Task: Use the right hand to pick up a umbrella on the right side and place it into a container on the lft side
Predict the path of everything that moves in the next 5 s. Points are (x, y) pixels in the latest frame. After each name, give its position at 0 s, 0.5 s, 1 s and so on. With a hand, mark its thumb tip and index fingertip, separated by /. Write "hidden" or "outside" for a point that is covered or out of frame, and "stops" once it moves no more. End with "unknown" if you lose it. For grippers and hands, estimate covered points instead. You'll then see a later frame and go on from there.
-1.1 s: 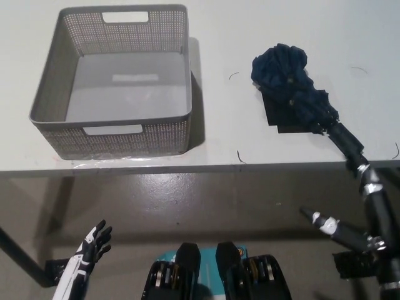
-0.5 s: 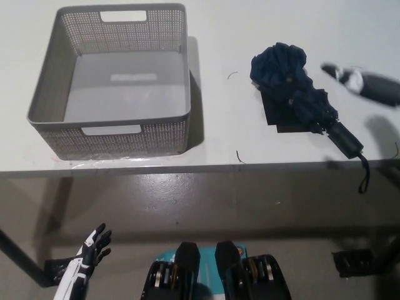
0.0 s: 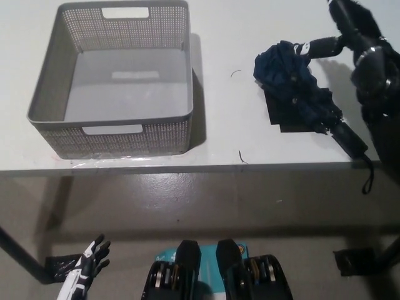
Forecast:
navy folded umbrella: (301, 97) (302, 97) (306, 99) (309, 98) (286, 74) (200, 17) (112, 18) (111, 60) (115, 93) stops
left robot hand: (93, 255)/(102, 236) (95, 254)/(105, 233) (96, 252)/(106, 231) (96, 249)/(107, 228) (97, 250)/(108, 228) (99, 250)/(110, 229) (104, 249)/(116, 228) (107, 244)/(121, 222) (112, 243)/(126, 222) (112, 244)/(126, 224) (111, 250)/(125, 231)
right robot hand: (289, 49)/(324, 0) (274, 83)/(299, 37) (278, 111)/(301, 76) (297, 110)/(312, 79) (268, 83)/(287, 56) (169, 17)/(195, 0) (72, 12)/(106, 0) (93, 43)/(121, 0) (120, 33)/(152, 0) (171, 54)/(208, 23) (263, 184)/(284, 147)

